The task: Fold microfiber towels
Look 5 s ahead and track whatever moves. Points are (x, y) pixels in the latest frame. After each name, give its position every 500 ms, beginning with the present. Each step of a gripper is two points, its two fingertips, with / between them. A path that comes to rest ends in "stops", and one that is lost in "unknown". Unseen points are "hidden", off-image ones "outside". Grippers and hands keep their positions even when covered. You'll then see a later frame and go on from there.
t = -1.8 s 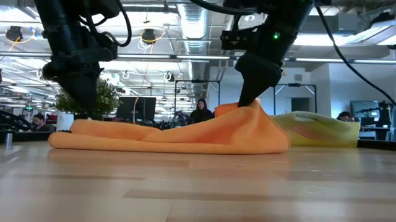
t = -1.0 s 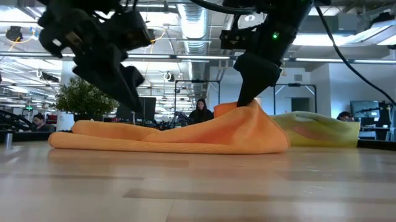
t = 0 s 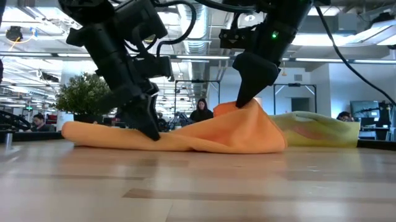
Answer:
orange microfiber towel: (189, 134) (189, 134) (189, 135) (190, 135) (191, 135) (192, 135) (193, 136) (184, 141) (184, 141) (184, 141) (180, 139)
robot's left gripper: (158, 135)/(155, 140) (152, 141)/(147, 145) (150, 138)/(145, 143) (155, 119)/(152, 123) (145, 140)/(142, 143) (161, 130)/(160, 135) (168, 127)/(169, 131) (167, 120)/(167, 124) (115, 113)/(111, 114) (88, 135)/(82, 138) (85, 137)/(85, 137)
robot's right gripper: (238, 105)/(238, 105) (236, 104)/(236, 104) (235, 105)/(235, 105) (235, 106)/(235, 105) (235, 106)/(235, 105) (234, 105)/(234, 105) (235, 107)/(236, 107) (236, 113)/(241, 111) (230, 109)/(236, 109) (230, 107)/(235, 107) (233, 108)/(237, 108)

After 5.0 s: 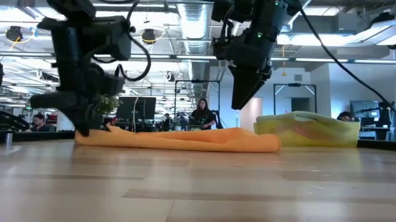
orange microfiber towel: (180, 139) (191, 134) (212, 132) (234, 130) (239, 132) (244, 133) (247, 134) (249, 136) (250, 137) (252, 139) (253, 141)
robot's left gripper: (85, 137)/(85, 137) (143, 100)/(143, 100) (183, 90)/(183, 90) (233, 89)/(233, 89) (247, 90)/(247, 90) (246, 105)/(246, 106) (252, 90)/(251, 94) (198, 61)/(196, 61) (166, 19)/(165, 17) (155, 13)/(154, 12) (154, 13)/(154, 12)
robot's right gripper: (233, 108)/(237, 108) (242, 94)/(249, 93) (252, 76)/(258, 76) (270, 66)/(276, 67) (276, 62)/(282, 63) (276, 62)/(281, 63) (277, 63)/(282, 63) (269, 65)/(272, 65) (243, 120)/(248, 116) (254, 148)/(256, 143) (259, 105)/(257, 103)

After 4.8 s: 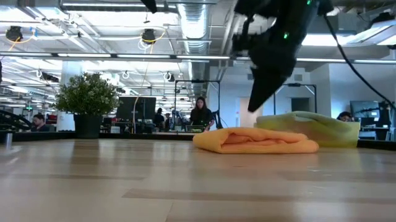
orange microfiber towel: (253, 141) (253, 141) (252, 141) (247, 141) (228, 136) (242, 126) (273, 111) (283, 107) (279, 110) stops
robot's left gripper: (154, 13)/(154, 12) (153, 13)/(152, 13) (153, 14)/(152, 13) (152, 14)/(152, 13) (152, 14)/(152, 13) (152, 14)/(152, 14) (152, 14)/(152, 14) (152, 14)/(151, 14) (152, 14)/(151, 14) (152, 14)/(151, 14) (144, 16)/(144, 16)
robot's right gripper: (249, 114)/(251, 113) (293, 132)/(279, 124) (298, 154)/(283, 143) (288, 152)/(281, 144) (260, 129)/(260, 129) (254, 104)/(254, 104) (284, 89)/(284, 89) (304, 93)/(304, 93) (305, 98)/(307, 92) (295, 87)/(299, 78) (268, 93)/(266, 92)

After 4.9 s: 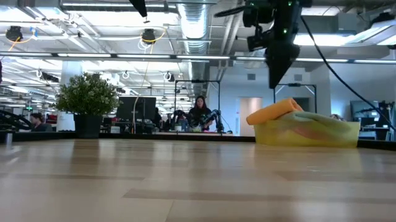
robot's left gripper: (145, 16)/(144, 16) (144, 17)/(143, 17) (144, 17)/(143, 17) (137, 20)/(135, 19) (114, 20)/(114, 20) (109, 22)/(109, 22) (95, 26)/(95, 26) (96, 38)/(96, 38) (97, 47)/(97, 47) stops
robot's right gripper: (274, 87)/(274, 86) (267, 117)/(266, 115) (271, 115)/(272, 113) (263, 66)/(264, 67) (277, 22)/(277, 22) (305, 3)/(304, 4) (313, 25)/(313, 26) (311, 51)/(311, 52) (312, 60)/(311, 61) (313, 66)/(312, 68) (313, 67)/(312, 68)

